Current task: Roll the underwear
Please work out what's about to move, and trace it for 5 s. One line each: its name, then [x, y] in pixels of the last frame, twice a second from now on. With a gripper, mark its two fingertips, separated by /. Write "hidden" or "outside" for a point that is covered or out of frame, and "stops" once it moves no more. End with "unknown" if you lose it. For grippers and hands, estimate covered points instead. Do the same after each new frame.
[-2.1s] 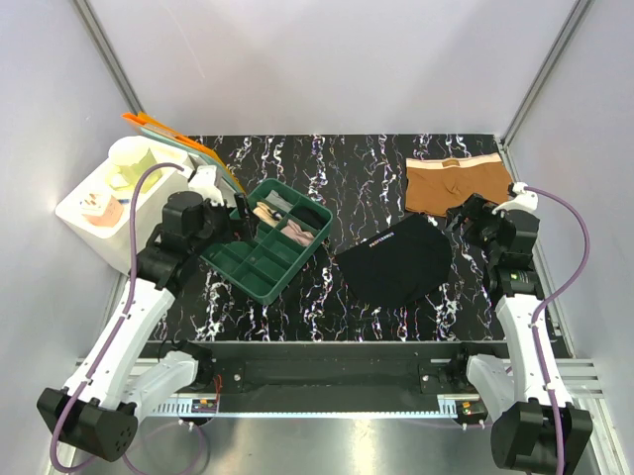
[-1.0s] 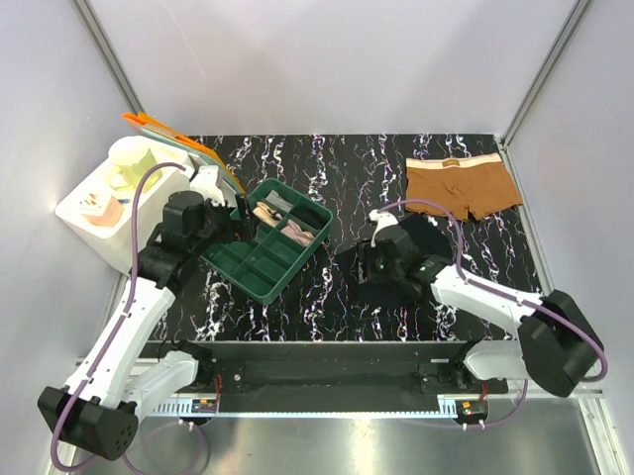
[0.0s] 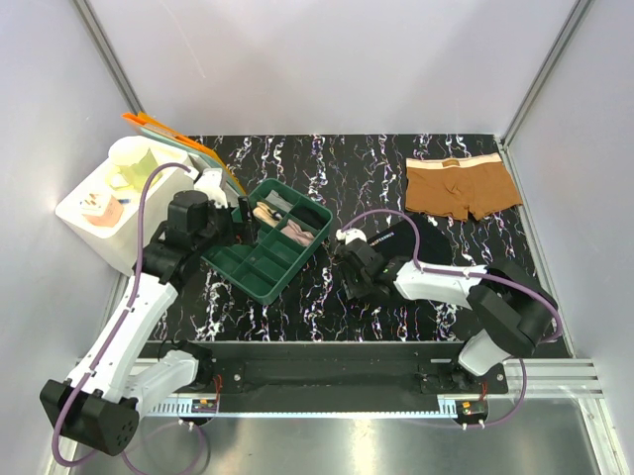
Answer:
black underwear: [397, 263] [396, 263] [389, 269] [386, 275] [389, 277] [389, 277] [389, 277] [389, 278] [383, 283] [373, 291] [370, 291]
robot's left gripper: [225, 223]/[259, 224] [225, 224]/[259, 224] [242, 234]/[271, 233] [291, 288]/[317, 285] [315, 298]/[339, 293] [321, 295]/[340, 290] [326, 291]/[336, 288] [332, 292]/[332, 292] [330, 288]/[330, 288] [309, 295]/[309, 295] [332, 275]/[332, 275]
robot's right gripper: [346, 289]/[354, 285] [349, 287]/[352, 286] [341, 296]/[341, 296] [345, 312]/[345, 312] [355, 318]/[355, 318] [356, 319]/[356, 319] [354, 320]/[354, 320] [354, 320]/[354, 320] [346, 324]/[346, 324] [324, 319]/[324, 319] [349, 302]/[349, 302]

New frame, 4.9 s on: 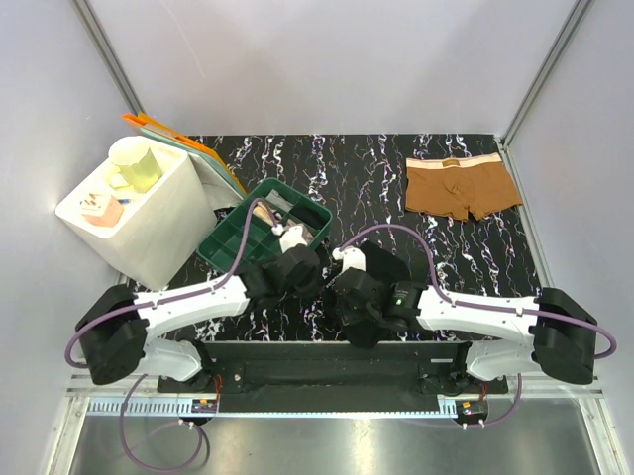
black underwear: [369, 291] [373, 290] [376, 285] [376, 278] [376, 273] [377, 267] [377, 260] [377, 253] stops
robot's left gripper: [322, 282]/[322, 282] [346, 265]/[346, 265] [355, 252]/[355, 252] [362, 247]/[362, 247] [364, 240]/[364, 240] [364, 239]/[364, 239] [369, 224]/[369, 224] [366, 218]/[366, 218] stops
robot's right gripper: [338, 308]/[338, 308] [367, 283]/[367, 283] [381, 268]/[381, 268] [388, 267]/[388, 267] [390, 264]/[390, 264] [384, 250]/[384, 250] [387, 251]/[387, 251] [390, 244]/[390, 244] [368, 253]/[391, 249] [352, 278]/[372, 270] [354, 285]/[370, 280]

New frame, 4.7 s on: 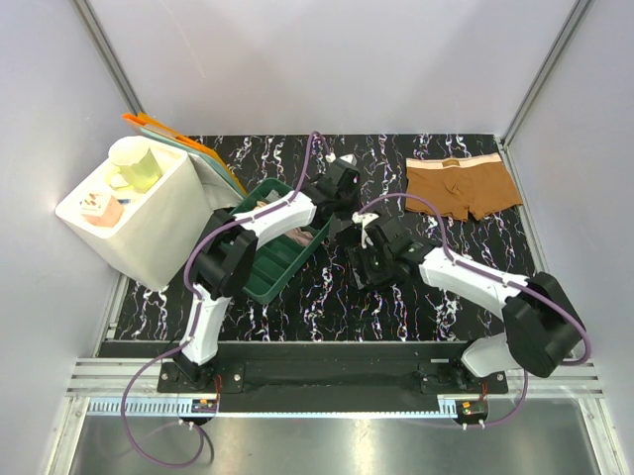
robot's left gripper: [364, 214]/[364, 214] [364, 214]/[364, 214] [364, 214]/[364, 214] [363, 214]/[363, 214] [367, 204]/[367, 204] [368, 206]/[368, 206] [361, 216]/[361, 216] [375, 202]/[375, 202] [380, 206]/[380, 206] [380, 205]/[397, 202] [373, 211]/[394, 208]
robot's right gripper: [352, 282]/[371, 274] [356, 286]/[370, 281] [363, 294]/[373, 292] [371, 293]/[372, 293] [383, 282]/[383, 282] [374, 285]/[374, 285] [368, 290]/[368, 290] [389, 283]/[389, 283] [395, 283]/[395, 283] [396, 277]/[413, 285] [398, 278]/[416, 286]

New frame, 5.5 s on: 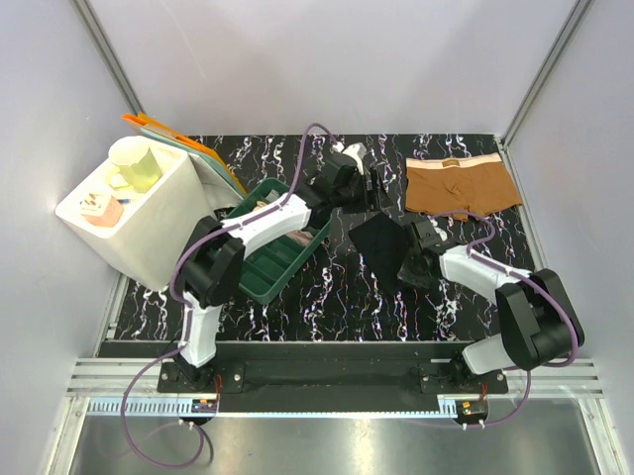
black underwear: [387, 249] [375, 273] [356, 291] stops
robot's left gripper: [369, 206]/[391, 204] [337, 223]/[361, 223] [287, 251]/[314, 252] [305, 290]/[324, 293] [333, 316]/[338, 316] [336, 325]/[336, 325] stops
robot's right gripper: [402, 282]/[402, 282] [371, 305]/[371, 305] [333, 315]/[350, 319] [377, 276]/[394, 282] [368, 274]/[381, 278] [360, 271]/[372, 273] [345, 275]/[356, 277] [345, 277]/[352, 278] [345, 283]/[345, 283] [342, 277]/[344, 277] [341, 287]/[349, 287]

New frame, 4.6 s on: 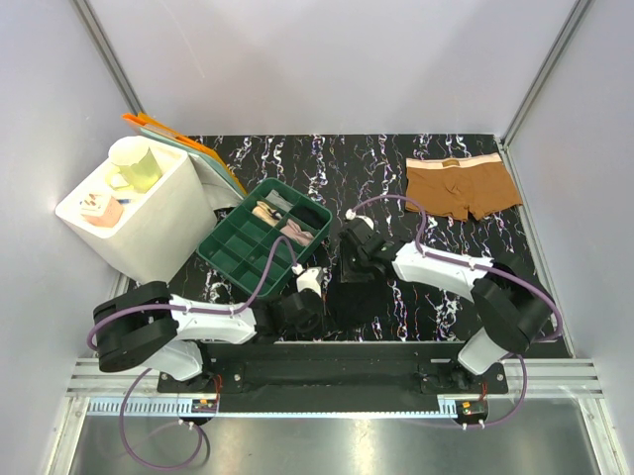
robot's left gripper: [337, 326]/[337, 326] [338, 328]/[338, 328] [337, 327]/[337, 327] [337, 322]/[337, 322] [335, 320]/[335, 320] [345, 323]/[345, 323] [349, 323]/[349, 323] [345, 319]/[345, 319] [343, 319]/[343, 319] [342, 314]/[342, 314] [337, 312]/[337, 312]
robot's right gripper: [340, 278]/[345, 278] [340, 287]/[348, 287] [343, 285]/[345, 285] [347, 279]/[347, 279] [368, 289]/[368, 289] [382, 296]/[386, 297] [380, 272]/[394, 275] [375, 266]/[387, 268] [379, 267]/[380, 267] [379, 260]/[379, 260] [377, 253]/[377, 253]

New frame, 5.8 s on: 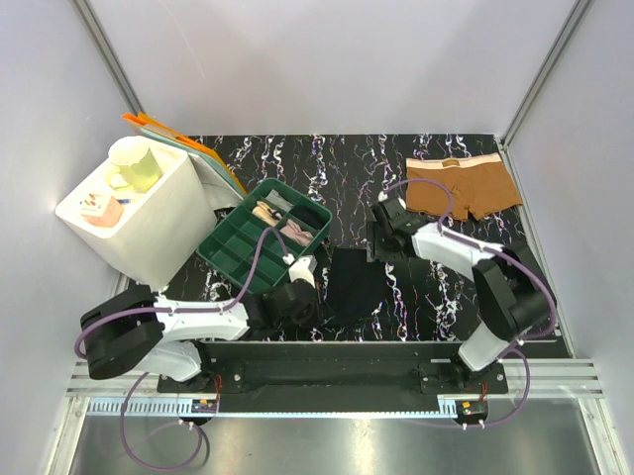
robot's left gripper: [332, 312]/[332, 312] [330, 310]/[330, 310] [328, 308]/[328, 308] [327, 309]/[327, 309] [332, 311]/[332, 311] [333, 310]/[333, 310] [333, 310]/[333, 310] [333, 310]/[333, 310] [333, 305]/[333, 305] [326, 310]/[326, 310] [318, 306]/[318, 306]
robot's right gripper: [371, 259]/[390, 259] [379, 283]/[392, 284] [381, 282]/[385, 282] [386, 285]/[386, 285] [379, 274]/[379, 274] [356, 275]/[356, 275] [342, 272]/[342, 272] [341, 278]/[342, 278] [334, 262]/[353, 261] [354, 250]/[370, 250] [359, 256]/[361, 256]

